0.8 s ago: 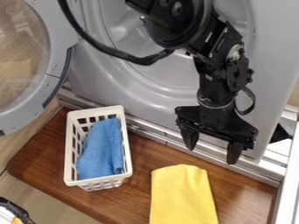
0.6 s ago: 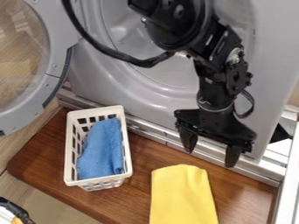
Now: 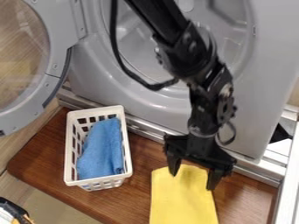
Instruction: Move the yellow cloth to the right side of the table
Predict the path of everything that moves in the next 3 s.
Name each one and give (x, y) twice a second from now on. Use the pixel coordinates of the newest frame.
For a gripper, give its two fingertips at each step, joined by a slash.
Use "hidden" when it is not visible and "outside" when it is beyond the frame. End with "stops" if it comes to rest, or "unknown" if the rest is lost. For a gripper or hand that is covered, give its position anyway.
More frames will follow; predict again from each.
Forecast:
yellow cloth: (183, 199) (180, 201) (179, 202) (197, 204) (218, 208) (234, 210) (232, 210)
black robot gripper: (173, 176)/(210, 190) (158, 193)/(191, 205) (155, 197)/(187, 209) (173, 198)/(206, 213) (196, 202)/(228, 219) (212, 206)/(245, 222) (210, 204)/(244, 222)

